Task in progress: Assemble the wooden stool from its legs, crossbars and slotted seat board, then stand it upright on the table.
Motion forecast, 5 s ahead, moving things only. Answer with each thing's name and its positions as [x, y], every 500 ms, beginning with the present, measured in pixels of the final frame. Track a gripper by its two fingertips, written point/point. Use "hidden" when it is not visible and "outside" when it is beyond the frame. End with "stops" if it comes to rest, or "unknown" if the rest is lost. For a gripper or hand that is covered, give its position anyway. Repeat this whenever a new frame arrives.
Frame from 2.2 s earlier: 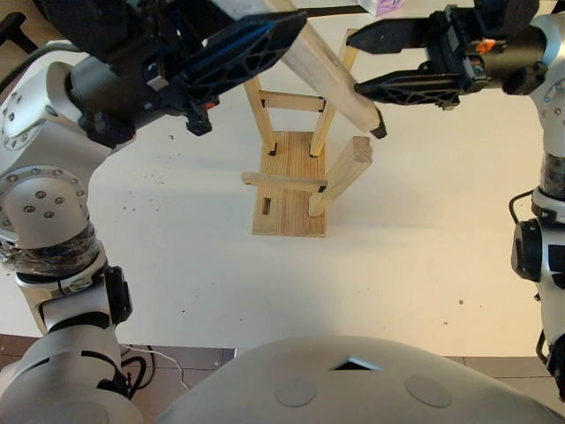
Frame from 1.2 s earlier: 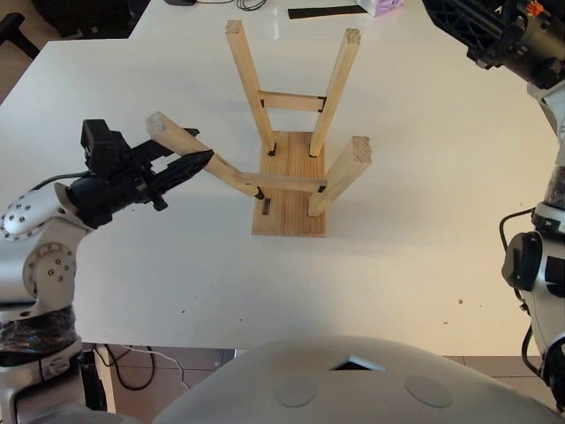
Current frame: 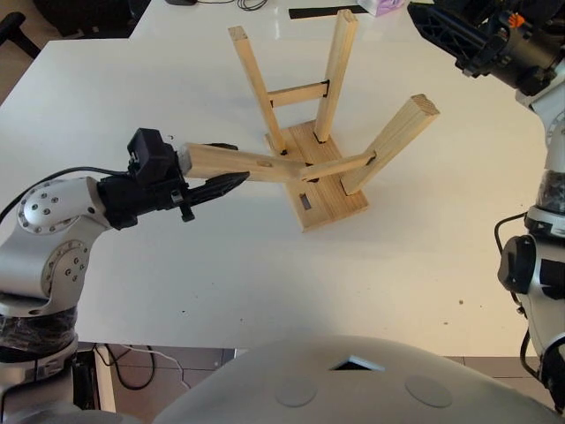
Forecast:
wooden stool leg: [247, 166] [247, 151] [247, 147] [256, 150] [260, 154] [267, 155] [263, 150] [234, 142] [216, 154] [224, 157] [231, 160]
wooden stool assembly: [327, 135] [327, 135] [327, 135] [327, 135] [327, 135] [328, 134] [326, 129] [301, 127] [281, 135] [282, 133] [285, 132]
left gripper: [250, 174]/[237, 148] [253, 160]/[246, 130] [254, 155]/[249, 128] [263, 157]/[258, 131] [267, 160]/[262, 136] [272, 160]/[268, 137] [267, 159]/[265, 134] [237, 152]/[237, 126] [222, 162]/[220, 137] [230, 165]/[228, 141] [237, 167]/[234, 143]
right gripper: [409, 4]/[437, 0] [450, 41]/[474, 25] [458, 59]/[488, 49] [484, 70]/[518, 70] [490, 81]/[523, 86] [481, 91]/[513, 97] [453, 109]/[487, 112] [443, 123]/[478, 126] [448, 128]/[482, 133] [435, 125]/[471, 129] [361, 33]/[388, 29]

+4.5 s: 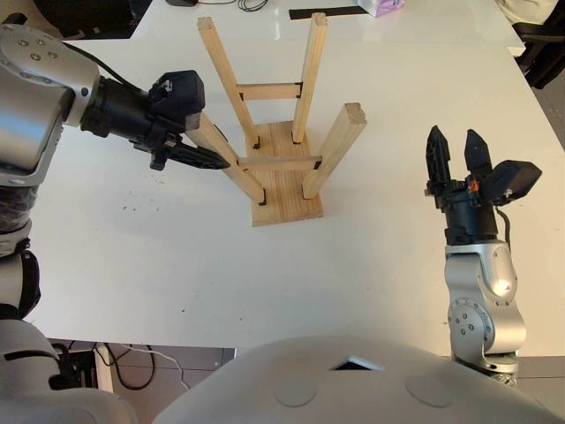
wooden stool leg: [224, 157] [231, 160] [235, 159] [237, 158] [240, 159] [243, 159] [249, 160] [251, 161] [257, 161] [256, 161] [253, 158]
wooden stool assembly: [282, 133] [285, 132] [287, 132] [290, 131] [294, 131] [296, 131] [303, 131] [308, 134] [314, 135] [313, 134] [308, 130]
left gripper: [230, 165]/[228, 141] [237, 167]/[234, 143] [242, 166]/[237, 142] [245, 165]/[240, 142] [248, 166]/[243, 142] [250, 166]/[246, 142] [256, 166]/[252, 142] [258, 167]/[255, 143] [264, 168]/[261, 144] [264, 168]/[261, 144] [260, 164]/[257, 140]
right gripper: [435, 125]/[471, 129] [361, 33]/[388, 29] [306, 40]/[322, 42] [286, 54]/[297, 60] [284, 49]/[294, 54] [305, 120]/[312, 123] [305, 143]/[311, 145] [495, 28]/[505, 29] [395, 80]/[401, 81] [476, 112]/[481, 113] [433, 106]/[439, 108]

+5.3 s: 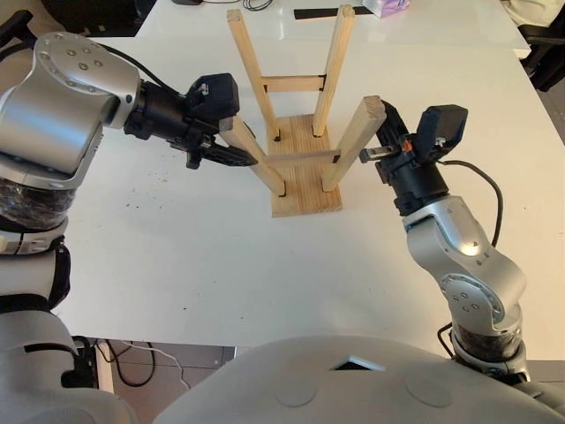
wooden stool leg: [252, 155] [260, 154] [275, 152] [269, 113] [251, 145] [240, 164] [240, 164] [239, 167] [251, 155] [260, 146] [260, 146]
wooden stool assembly: [305, 126] [312, 124] [327, 121] [294, 109] [284, 124] [278, 132] [278, 132] [288, 142] [302, 133] [307, 123] [307, 123]
left gripper: [258, 162]/[255, 138] [266, 160]/[263, 136] [282, 158]/[278, 134] [289, 116]/[281, 87] [263, 156]/[249, 126] [227, 161]/[205, 141] [211, 147]/[195, 144] [224, 153]/[215, 153] [245, 148]/[236, 147] [199, 147]/[195, 151] [150, 137]/[151, 146]
right gripper: [380, 100]/[385, 102] [390, 85]/[395, 87] [410, 77]/[415, 78] [463, 108]/[468, 108] [434, 99]/[439, 98] [412, 102]/[416, 100] [382, 105]/[385, 103] [338, 116]/[341, 113] [356, 97]/[359, 94] [422, 86]/[426, 84] [446, 90]/[451, 90]

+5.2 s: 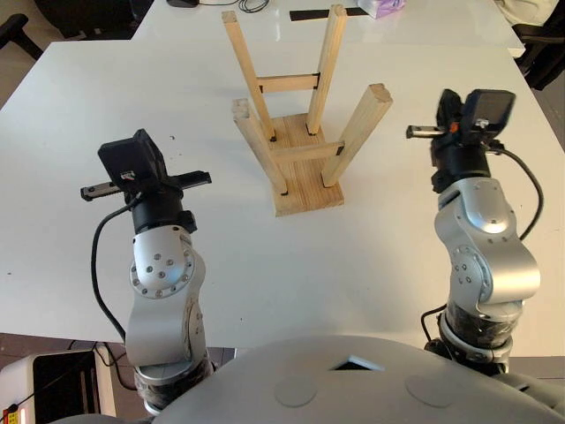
wooden stool leg: [260, 146] [252, 145] [251, 144] [251, 143] [251, 144] [252, 145] [253, 146] [253, 146] [252, 146] [247, 157] [263, 198]
wooden stool assembly: [307, 123] [300, 123] [300, 122] [300, 122] [301, 122] [301, 121] [302, 120] [302, 120] [302, 120] [300, 129] [296, 161]
left gripper: [142, 129]/[145, 139] [234, 138]/[229, 148] [214, 55]/[205, 59] [229, 0]/[218, 0] [262, 6]/[252, 8] [260, 16]/[251, 20] [258, 25]/[251, 33] [236, 97]/[230, 103] [208, 185]/[203, 187] [277, 198]/[272, 203] [245, 192]/[241, 196]
right gripper: [444, 90]/[449, 90] [371, 110]/[376, 108] [395, 44]/[400, 43] [384, 0]/[389, 0] [348, 4]/[353, 3] [343, 10]/[348, 9] [337, 16]/[342, 14] [357, 59]/[360, 56] [382, 111]/[385, 107] [319, 159]/[320, 156] [291, 225]/[293, 222]

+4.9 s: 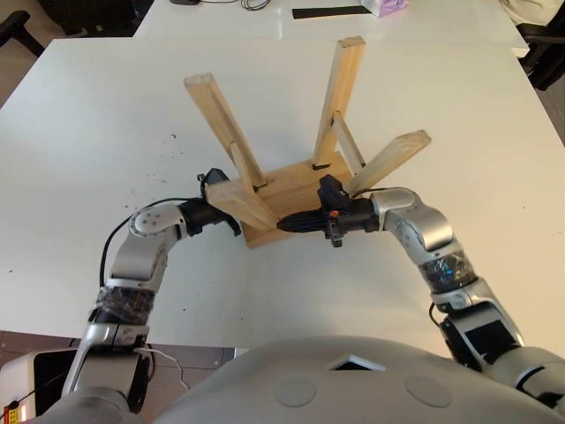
wooden stool leg: [240, 204] [356, 173] [360, 173] [363, 178] [365, 183] [366, 171] [366, 156] [368, 144] [371, 140] stops
wooden stool assembly: [298, 163] [286, 153] [290, 153] [291, 156] [292, 159] [298, 166] [306, 174] [313, 177] [315, 173] stops
left gripper: [260, 196]/[256, 201] [185, 178]/[181, 180] [229, 214]/[226, 219] [229, 219]/[227, 223] [230, 224]/[228, 228] [228, 226]/[227, 229] [226, 227]/[224, 230] [227, 222]/[225, 226] [201, 221]/[199, 224] [203, 233]/[198, 223] [243, 239]/[235, 216]
right gripper: [276, 226]/[278, 223] [348, 218]/[350, 216] [358, 191]/[360, 187] [358, 203]/[360, 199] [358, 215]/[359, 211] [371, 221]/[373, 218] [389, 227]/[391, 222] [399, 226]/[402, 222] [410, 223]/[412, 220] [401, 237]/[406, 226] [374, 247]/[383, 227]

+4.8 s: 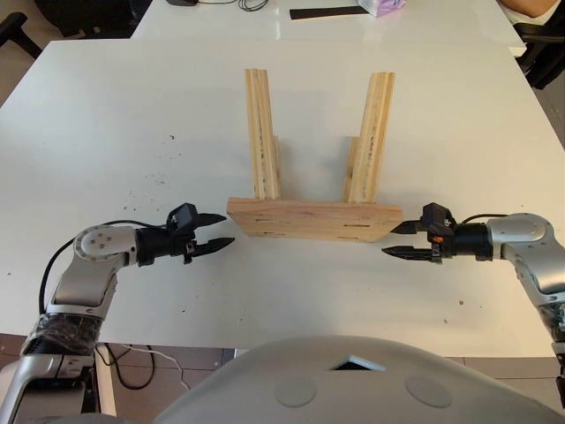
wooden stool leg: [372, 139] [372, 139] [376, 137] [377, 117] hidden hidden [349, 86] [346, 85] stops
wooden stool assembly: [315, 173] [315, 173] [319, 170] [321, 161] [318, 110] [311, 74] [308, 90] [305, 89] stops
left gripper: [235, 239]/[227, 217] [254, 238]/[246, 213] [262, 233]/[255, 218] [259, 229]/[253, 214] [239, 162]/[239, 164] [221, 90]/[229, 111] [222, 78]/[231, 101] [187, 68]/[186, 89] [121, 44]/[99, 61] [131, 22]/[109, 31] [141, 0]/[119, 0]
right gripper: [381, 250]/[390, 231] [364, 242]/[372, 222] [363, 242]/[372, 223] [375, 230]/[382, 217] [395, 155]/[394, 159] [403, 82]/[393, 107] [395, 76]/[385, 104] [423, 70]/[418, 92] [477, 57]/[487, 71] [462, 29]/[486, 35] [448, 0]/[486, 0]

